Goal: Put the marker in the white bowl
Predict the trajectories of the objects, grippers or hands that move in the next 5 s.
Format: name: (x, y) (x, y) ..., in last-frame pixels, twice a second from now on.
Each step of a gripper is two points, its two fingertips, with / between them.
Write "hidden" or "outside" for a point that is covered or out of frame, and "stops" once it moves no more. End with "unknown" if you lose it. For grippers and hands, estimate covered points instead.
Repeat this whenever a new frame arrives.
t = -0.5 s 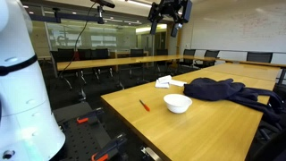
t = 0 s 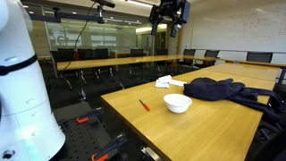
red and gray marker: (144, 106) (144, 106) (144, 106) (144, 106) (144, 106) (144, 106) (144, 106) (145, 105) (147, 103) (151, 93) (164, 85)
gripper: (172, 38)/(154, 36) (145, 53)/(129, 52) (145, 57)/(128, 58) (145, 58)/(129, 59) (149, 77)/(136, 78) (149, 89)/(139, 94) (147, 98)/(136, 102) (148, 102)/(140, 105) (146, 102)/(144, 103) (147, 89)/(146, 89) (168, 84)/(166, 84)

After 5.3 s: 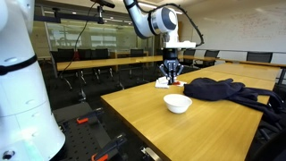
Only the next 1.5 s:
red and gray marker: (173, 83) (176, 91) (178, 100) (180, 105)
gripper: (173, 84)/(171, 85) (175, 93)/(173, 93) (176, 90)/(167, 90) (168, 75)/(154, 75)

